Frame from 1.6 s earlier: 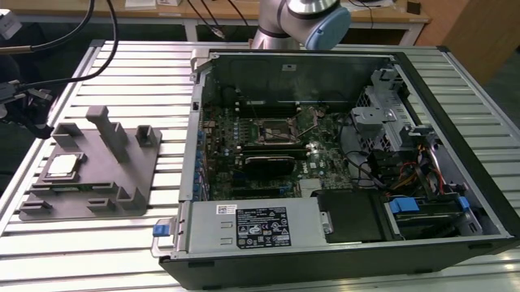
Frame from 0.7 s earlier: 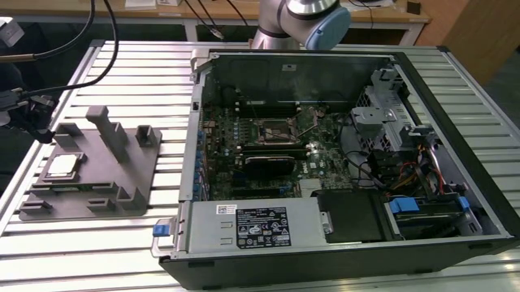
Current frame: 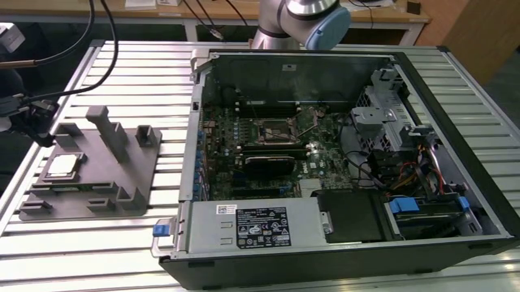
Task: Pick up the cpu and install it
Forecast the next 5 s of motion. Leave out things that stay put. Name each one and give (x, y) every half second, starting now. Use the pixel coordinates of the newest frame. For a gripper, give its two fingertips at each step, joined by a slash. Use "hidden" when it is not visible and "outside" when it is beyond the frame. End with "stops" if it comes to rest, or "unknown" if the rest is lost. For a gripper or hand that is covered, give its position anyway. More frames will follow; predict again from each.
gripper: (50, 142)/(49, 142) (50, 144)/(50, 144) (51, 145)/(50, 145) (52, 147)/(51, 147) (53, 149)/(53, 149) (53, 152)/(53, 152) (55, 154)/(55, 154) (57, 157)/(57, 157) (59, 159)/(59, 159) (61, 161)/(61, 161) (62, 163)/(62, 163)

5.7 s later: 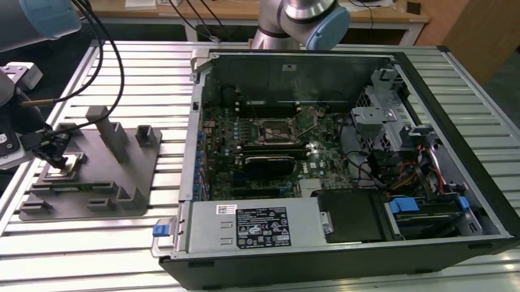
gripper: (62, 164)/(62, 164) (62, 164)/(62, 164) (66, 164)/(58, 164) (72, 164)/(50, 163) (74, 163)/(46, 163) (75, 163)/(46, 163) (76, 163)/(48, 164) stops

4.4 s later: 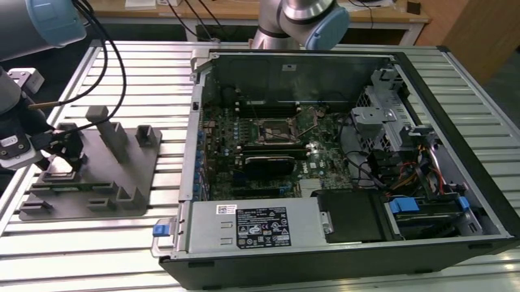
square silver CPU: (63, 165) (63, 165) (63, 165) (63, 165) (62, 164) (62, 164) (61, 164) (61, 164) (58, 162) (56, 159) (53, 157)
gripper: (78, 165)/(49, 166) (78, 165)/(50, 166) (78, 165)/(50, 166) (78, 165)/(50, 166) (76, 165)/(53, 166) (76, 165)/(53, 166) (76, 165)/(53, 166) (75, 164)/(52, 165) (73, 162)/(49, 163) (71, 159)/(47, 160) (68, 157)/(44, 158)

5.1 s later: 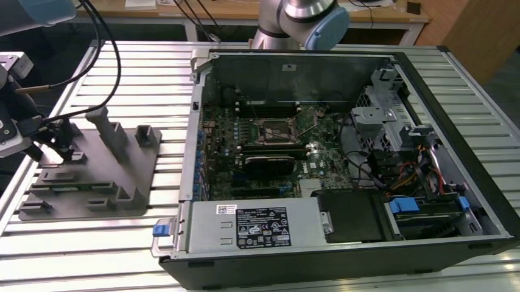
square silver CPU: (53, 157) (50, 153) (48, 151) (46, 149) (43, 146) (41, 144) (38, 143) (36, 141) (35, 139) (32, 137) (31, 135)
gripper: (68, 156)/(44, 157) (66, 154)/(41, 155) (64, 151)/(39, 152) (62, 149)/(37, 150) (60, 147)/(35, 148) (59, 145)/(33, 146) (57, 143)/(31, 144) (55, 141)/(29, 142) (53, 139)/(27, 140) (52, 137)/(25, 138) (50, 135)/(24, 136)

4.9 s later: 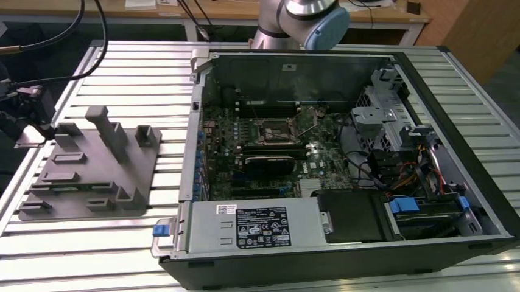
square silver CPU: (32, 135) (29, 134) (27, 132) (25, 130) (23, 128) (21, 126) (19, 124) (17, 123) (16, 121) (14, 119) (12, 116)
gripper: (51, 135)/(24, 136) (49, 134)/(22, 135) (48, 132)/(20, 133) (46, 130)/(19, 131) (45, 128)/(17, 129) (43, 126)/(15, 127) (41, 124)/(13, 125) (40, 122)/(12, 123) (38, 120)/(10, 121) (37, 118)/(8, 120) (35, 116)/(6, 117)

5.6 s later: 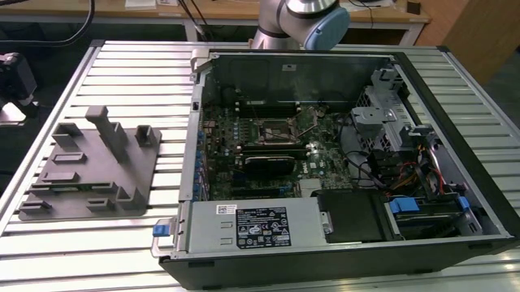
square silver CPU: (10, 114) (8, 111) (6, 109) (3, 106) (2, 104) hidden hidden hidden hidden hidden hidden
gripper: (33, 113)/(4, 115) (31, 111)/(1, 112) (28, 108)/outside (26, 105)/outside (24, 103)/outside (22, 100)/outside (20, 98)/outside (18, 95)/outside (15, 92)/outside (13, 89)/outside (11, 87)/outside

